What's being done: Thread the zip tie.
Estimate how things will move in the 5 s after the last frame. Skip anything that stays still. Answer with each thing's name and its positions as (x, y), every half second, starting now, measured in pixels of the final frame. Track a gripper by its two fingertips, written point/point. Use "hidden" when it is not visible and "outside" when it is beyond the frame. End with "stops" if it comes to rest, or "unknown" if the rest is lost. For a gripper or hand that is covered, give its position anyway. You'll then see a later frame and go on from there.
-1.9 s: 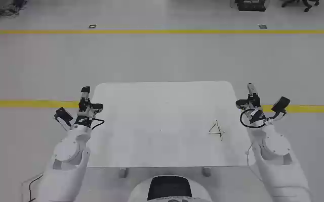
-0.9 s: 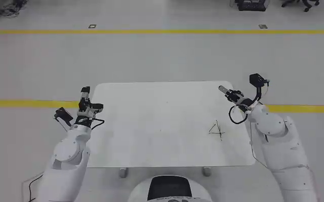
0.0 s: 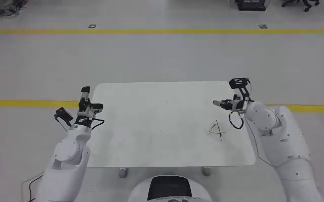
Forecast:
robot's right gripper: (212, 102)/(235, 99) (212, 108)/(237, 101) (208, 117)/(231, 108) (206, 125)/(226, 115) (207, 128)/(227, 119) (206, 128)/(227, 119) (206, 128)/(228, 120) (207, 129)/(227, 122) (211, 128)/(222, 124) (212, 128)/(221, 124) (215, 128)/(220, 126)

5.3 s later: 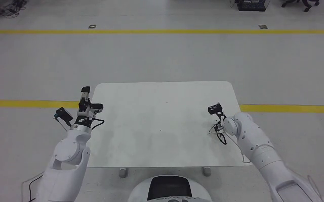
black zip tie: (219, 129) (218, 128) (218, 128) (217, 128) (217, 127) (217, 124) (219, 123) (215, 124) (212, 126) stops
robot's right gripper: (216, 127)/(219, 126) (216, 127)/(219, 126) (217, 127)/(220, 126) (216, 129)/(219, 127) (217, 128)/(218, 128) (218, 124)/(218, 124) (219, 123)/(219, 123) (213, 125)/(213, 125) (210, 128)/(210, 128) (209, 130)/(209, 130) (206, 129)/(206, 129)

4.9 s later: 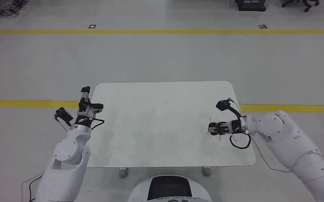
black zip tie: (210, 127) (209, 126) (205, 124) (202, 124) (197, 118) (198, 116) (199, 115) (200, 114) (198, 115) (196, 116) (193, 117)
robot's left gripper: (98, 105)/(86, 88) (98, 105)/(86, 88) (98, 105)/(86, 88) (98, 105)/(86, 88) (113, 108)/(114, 96) (128, 111)/(137, 104) (148, 119)/(166, 118) (159, 118)/(181, 126) (169, 120)/(191, 135) (177, 121)/(198, 143) (174, 118)/(196, 140)
robot's right gripper: (207, 130)/(208, 129) (205, 128)/(206, 128) (201, 126)/(201, 126) (198, 125)/(198, 125) (194, 118)/(194, 118) (194, 116)/(194, 116) (198, 113)/(198, 113) (195, 113)/(195, 113) (194, 113)/(194, 114) (192, 114)/(192, 114) (189, 116)/(189, 116)

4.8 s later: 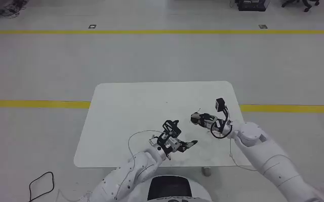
black zip tie: (194, 116) (192, 118) (192, 117) (192, 117) (192, 117) (192, 117) (191, 118) (190, 119) (190, 120) (189, 121) (187, 124)
robot's left gripper: (175, 121)/(197, 143) (173, 118)/(195, 140) (173, 117)/(193, 140) (178, 119)/(192, 136) (181, 121)/(190, 133) (181, 121)/(189, 130) (182, 122)/(185, 126) (183, 124)/(185, 126) stops
robot's right gripper: (191, 115)/(191, 115) (189, 117)/(189, 117) (188, 115)/(188, 115) (191, 114)/(191, 114) (189, 116)/(189, 116) (189, 117)/(189, 117) (188, 118)/(188, 118) (187, 119)/(187, 119) (187, 120)/(187, 120) (186, 121)/(186, 121) (188, 116)/(190, 122)

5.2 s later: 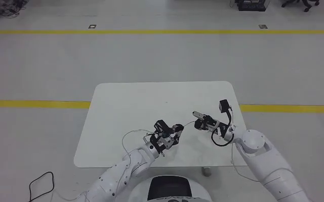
black zip tie: (185, 126) (183, 122) (176, 124) (178, 125) (179, 127) (181, 127) (183, 127) (183, 127) (184, 129) stops
robot's left gripper: (182, 126)/(183, 126) (178, 124)/(178, 124) (172, 126)/(172, 126) (171, 126)/(172, 126) (175, 129)/(175, 129) (178, 129)/(178, 129) (178, 129)/(178, 129) (178, 129)/(178, 129) (179, 131)/(179, 131) (178, 134)/(178, 134) (178, 134)/(178, 134)
robot's right gripper: (194, 112)/(195, 122) (195, 111)/(197, 123) (196, 117)/(201, 125) (198, 120)/(202, 127) (200, 125)/(205, 130) (200, 126)/(205, 130) (202, 122)/(203, 129) (198, 114)/(197, 124) (198, 118)/(197, 128) (196, 121)/(195, 132) (197, 121)/(196, 132)

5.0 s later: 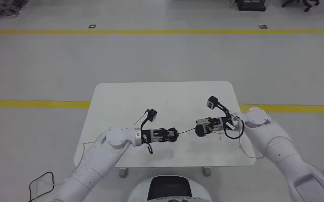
black zip tie: (186, 131) (184, 136) (184, 137) (185, 137) (185, 137) (185, 136) (184, 136) (182, 135) (180, 134) stops
robot's left gripper: (178, 134)/(178, 134) (175, 138)/(175, 138) (175, 139)/(175, 139) (176, 139)/(176, 139) (176, 139)/(176, 139) (176, 139)/(176, 138) (171, 141)/(177, 131) (173, 141)/(178, 128) (176, 140)/(180, 126) stops
robot's right gripper: (197, 121)/(196, 132) (195, 127)/(194, 135) (192, 131)/(192, 134) (192, 133)/(192, 135) (192, 134)/(192, 135) (192, 134)/(192, 134) (191, 134)/(191, 134) (189, 132)/(189, 132) (187, 132)/(187, 132) stops

